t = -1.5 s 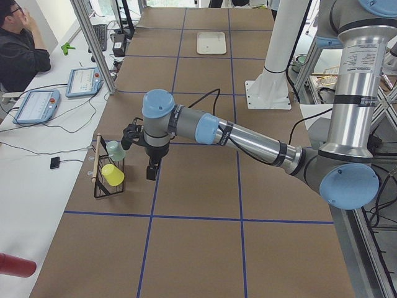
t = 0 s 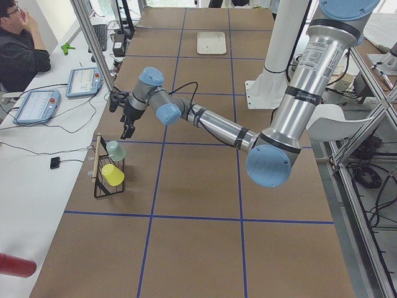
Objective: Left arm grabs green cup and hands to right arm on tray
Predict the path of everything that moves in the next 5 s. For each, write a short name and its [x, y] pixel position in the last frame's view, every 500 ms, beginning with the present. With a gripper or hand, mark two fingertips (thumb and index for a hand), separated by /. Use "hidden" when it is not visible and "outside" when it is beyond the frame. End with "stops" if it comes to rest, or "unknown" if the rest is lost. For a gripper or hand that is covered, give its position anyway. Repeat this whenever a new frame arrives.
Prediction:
person's hand: [20, 19]/[24, 9] [20, 19]/[24, 9] [24, 19]/[27, 10] [24, 20]/[27, 10] [22, 19]/[25, 9] [20, 18]/[25, 8] [18, 17]/[25, 7] [17, 16]/[26, 7] [18, 16]/[28, 7] [21, 15]/[31, 8] [24, 15]/[32, 8]
robot's left gripper: [123, 138]/[122, 123] [123, 141]/[120, 126] [124, 143]/[120, 129] [122, 146]/[118, 133] [122, 149]/[117, 137] [120, 151]/[116, 139] [119, 153]/[115, 141] [117, 154]/[113, 142] [115, 153]/[111, 141] stops

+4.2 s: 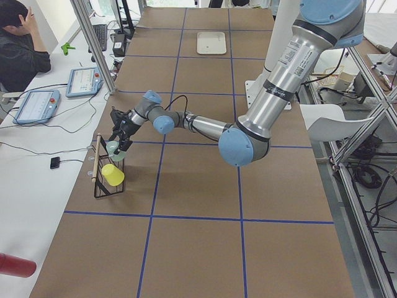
pale green cup: [115, 151] [115, 151] [115, 151] [112, 147] [109, 143] [105, 136] [100, 128] [112, 108] [126, 87] [140, 65] [150, 54]
person's hand: [19, 16]/[30, 7] [22, 15]/[31, 8] [25, 15]/[32, 8] [26, 15]/[34, 9] [28, 15]/[36, 10] [26, 15]/[33, 9] [22, 15]/[25, 8] [20, 16]/[23, 8] [18, 17]/[21, 9] [17, 18]/[19, 9] [15, 19]/[17, 11]
robot's left gripper: [115, 154]/[110, 142] [114, 154]/[110, 142] [113, 154]/[109, 144] [108, 148]/[105, 139] [104, 143]/[102, 134] [104, 141]/[101, 132] [95, 131]/[94, 121] [103, 119]/[100, 107] [123, 102]/[117, 90] [143, 74]/[137, 62] [150, 55]/[145, 41]
robot's right gripper: [195, 7]/[194, 3] [195, 7]/[194, 3] [195, 7]/[194, 3] [195, 7]/[194, 3] [195, 7]/[195, 3] [195, 6]/[194, 3] [194, 5]/[193, 1] [188, 3]/outside [184, 3]/outside [184, 3]/[183, 1] [185, 5]/[182, 4]

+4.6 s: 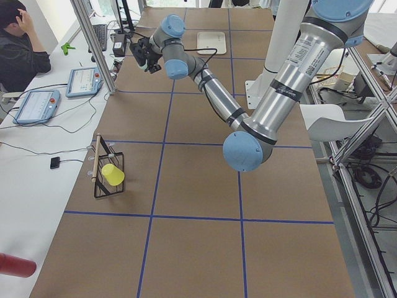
pale green cup: [143, 61] [152, 52] [161, 44] [168, 38] [171, 42] [172, 42] [176, 42] [182, 41] [185, 42] [187, 43] [189, 44]
person's hand: [17, 18]/[19, 9] [15, 20]/[16, 12] [13, 21]/[14, 14] [10, 22]/[11, 16] [8, 23]/[9, 15] [10, 24]/[11, 17] [12, 24]/[17, 17] [13, 23]/[23, 15] [13, 23]/[21, 16] [13, 23]/[17, 16] [13, 24]/[12, 17]
robot's left gripper: [146, 69]/[139, 57] [150, 53]/[145, 39] [157, 45]/[154, 31] [168, 44]/[165, 31] [170, 49]/[167, 36] [170, 50]/[168, 38] [175, 50]/[172, 38] [181, 50]/[179, 38] [184, 50]/[181, 39] [186, 52]/[183, 41] [187, 54]/[184, 44]
robot's right gripper: [185, 4]/[183, 2] [185, 5]/[182, 4] [184, 4]/[181, 4] [182, 2]/[180, 3] [174, 3]/[173, 3] [172, 17]/[172, 17] [178, 26]/[178, 30] [184, 23]/[185, 31] [191, 22]/[192, 34] [197, 24]/[198, 37] [198, 24]/[199, 36]

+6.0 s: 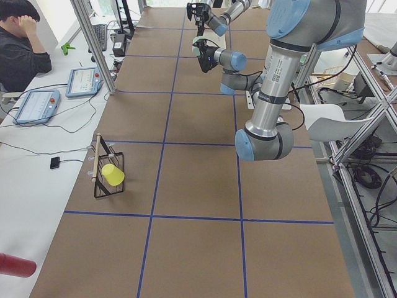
pale green cup: [198, 45] [200, 45] [202, 45] [202, 44] [202, 43] [202, 43] [201, 43] [200, 43] [199, 42] [198, 42] [189, 34]
person's hand: [19, 23]/[20, 17] [28, 23]/[28, 16] [37, 22]/[37, 15] [36, 23]/[36, 14] [32, 24]/[33, 14] [19, 27]/[21, 17] [13, 27]/[14, 17] [7, 27]/[6, 17] [2, 25]/[2, 15] [14, 23]/[16, 11] [36, 34]/[40, 26]
robot's left gripper: [197, 55]/[193, 45] [201, 53]/[197, 43] [201, 53]/[198, 44] [201, 53]/[198, 44] [202, 52]/[198, 42] [202, 52]/[198, 42] [202, 52]/[198, 42] [202, 52]/[198, 42] stops
robot's right gripper: [197, 26]/[198, 38] [197, 29]/[198, 40] [198, 30]/[199, 41] [198, 31]/[199, 41] [198, 33]/[198, 41] [198, 34]/[198, 41] [198, 36]/[198, 40] [198, 36]/[198, 39] [198, 37]/[198, 38] [198, 37]/[198, 38] [188, 32]/[188, 33]

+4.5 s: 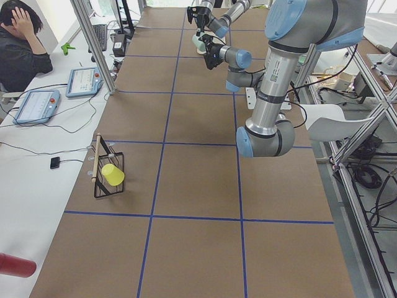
pale green cup: [199, 42] [190, 35] [180, 27] [175, 24] [175, 24] [185, 26] [196, 27] [202, 29] [206, 31] [209, 33] [211, 36]
person's hand: [12, 22]/[14, 9] [34, 34]/[38, 25] [56, 45]/[63, 40] [67, 50]/[75, 48] [67, 50]/[75, 48] [65, 49]/[72, 46] [64, 49]/[68, 43] stops
robot's left gripper: [203, 54]/[199, 39] [203, 54]/[199, 39] [201, 56]/[200, 39] [194, 60]/[196, 43] [184, 61]/[187, 46] [176, 66]/[180, 51] [174, 68]/[177, 54] [174, 68]/[177, 54] [171, 70]/[175, 56] [164, 76]/[168, 63] [161, 79]/[165, 66]
robot's right gripper: [198, 37]/[198, 38] [189, 33]/[189, 34] [177, 23]/[177, 24] [172, 21]/[172, 21] [174, 24]/[173, 24] [187, 27]/[187, 27] [197, 31]/[197, 30] [202, 30]/[202, 29] [206, 34]/[206, 34] [208, 37]/[208, 36] [210, 39]/[210, 38]

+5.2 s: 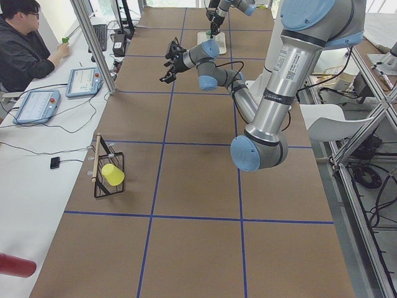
robot's left gripper: [160, 80]/[164, 67] [158, 82]/[162, 69] [150, 86]/[155, 72] [140, 98]/[147, 87] [119, 125]/[132, 114] [126, 172]/[140, 155] [154, 209]/[164, 188] [165, 221]/[174, 200] [180, 214]/[186, 192] [197, 225]/[201, 203] [186, 213]/[191, 191]
robot's right gripper: [210, 40]/[210, 39] [211, 41]/[209, 37] [212, 34]/[208, 28] [208, 22]/[204, 17] [200, 11]/[196, 5] [199, 9]/[195, 3] [197, 5]/outside [198, 7]/[196, 3] stops

